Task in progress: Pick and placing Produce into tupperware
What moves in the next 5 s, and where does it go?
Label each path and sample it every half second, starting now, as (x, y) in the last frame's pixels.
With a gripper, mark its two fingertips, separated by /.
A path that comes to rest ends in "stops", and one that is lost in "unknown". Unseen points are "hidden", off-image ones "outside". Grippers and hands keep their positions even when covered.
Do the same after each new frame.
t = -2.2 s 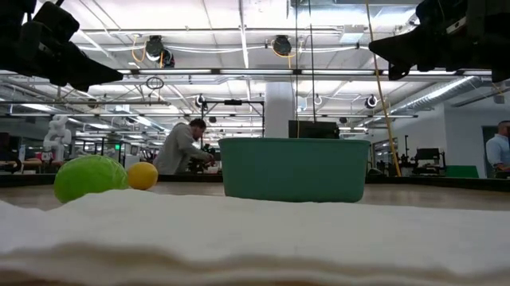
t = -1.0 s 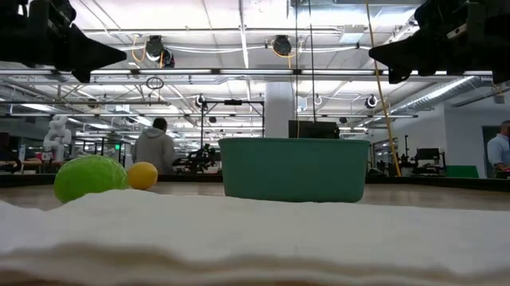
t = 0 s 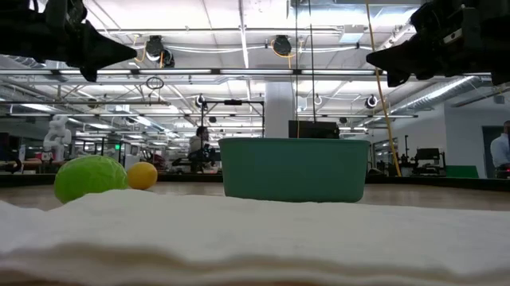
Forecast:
robot's left gripper: (138, 54)/(138, 54) (149, 50)/(149, 50) (157, 54)/(158, 54) (164, 66)/(164, 66) (172, 66)/(172, 61) (184, 62)/(184, 57) (188, 77)/(186, 73) (183, 85)/(180, 82) (177, 81)/(174, 78) (160, 110)/(155, 108) (171, 105)/(165, 104)

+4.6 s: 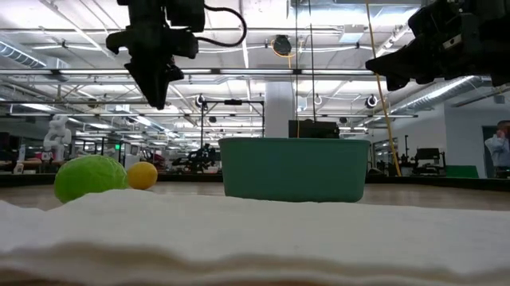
robot's left gripper: (161, 110)/(156, 108) (171, 105)/(164, 103) (178, 106)/(157, 100) (179, 107)/(156, 101) (170, 129)/(146, 124) (167, 142)/(143, 137) (163, 150)/(132, 149) (167, 149)/(139, 150) (166, 150)/(140, 148) (157, 167)/(131, 170) (160, 176)/(135, 179)

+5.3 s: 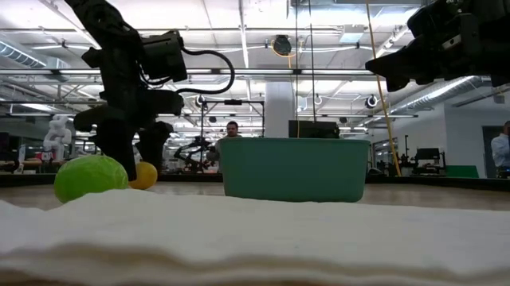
yellow lemon: (142, 176) (142, 176) (142, 176) (147, 164) (154, 145) (164, 124) (171, 106) (173, 55) (163, 6) (144, 0) (143, 1)
robot's left gripper: (159, 178)/(134, 182) (158, 178)/(136, 182) (155, 179)/(141, 181) (158, 167)/(143, 169) (166, 148)/(151, 148) (180, 124)/(167, 123) (182, 109)/(170, 107) (184, 59)/(173, 54) (174, 7)/outside outside outside

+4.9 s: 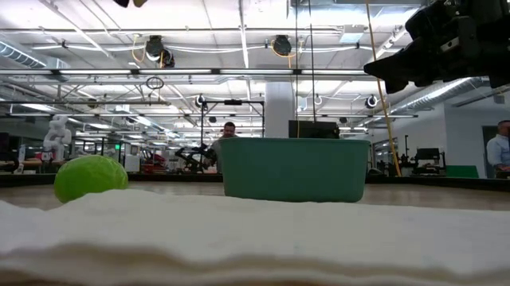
yellow lemon: (142, 0) (149, 4) (156, 7) (166, 16) (182, 32) (196, 47) (205, 42) (229, 41) (256, 62) (267, 89) (274, 115)
robot's left gripper: outside outside (170, 5)/outside (171, 11)/outside (191, 34)/(182, 16) (208, 51)/(202, 33) (214, 47)/(208, 28) (236, 45)/(231, 24) (266, 68)/(265, 50) (286, 97)/(287, 81) (282, 129)/(284, 115)

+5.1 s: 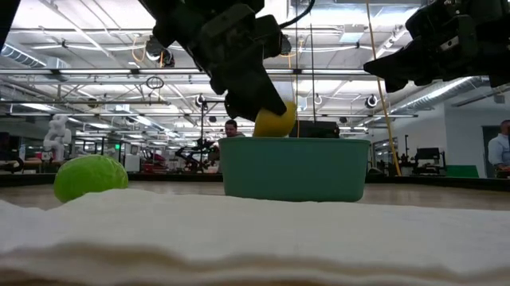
yellow lemon: (275, 121) (275, 143) hidden hidden hidden hidden hidden hidden hidden hidden hidden
green plastic container: (294, 170) (294, 170) (293, 170) (288, 169) (281, 169) (277, 169) stops
robot's left gripper: (283, 127)/(284, 113) (284, 152)/(286, 141) (272, 163)/(271, 156) (268, 175)/(264, 171) (268, 175)/(263, 171) (269, 175)/(262, 169) (275, 163)/(267, 156) (271, 151)/(264, 148) (258, 155)/(258, 155) (243, 97)/(243, 97) (227, 28)/(227, 28)

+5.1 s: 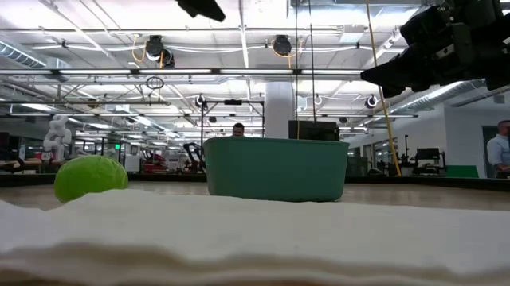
robot's left gripper: (224, 20)/(224, 20) outside (170, 1)/(170, 1) (149, 3)/(149, 3) (130, 11)/(130, 11) (123, 27)/(123, 27) (125, 41)/(125, 41) (121, 37)/(121, 37) (119, 32)/(118, 31) (129, 19)/(127, 17) outside
robot's right gripper: (362, 76)/(362, 76) (362, 73)/(362, 73) (361, 66)/(361, 66) (362, 64)/(362, 64) (371, 44)/(371, 44) (377, 47)/(377, 47) stops

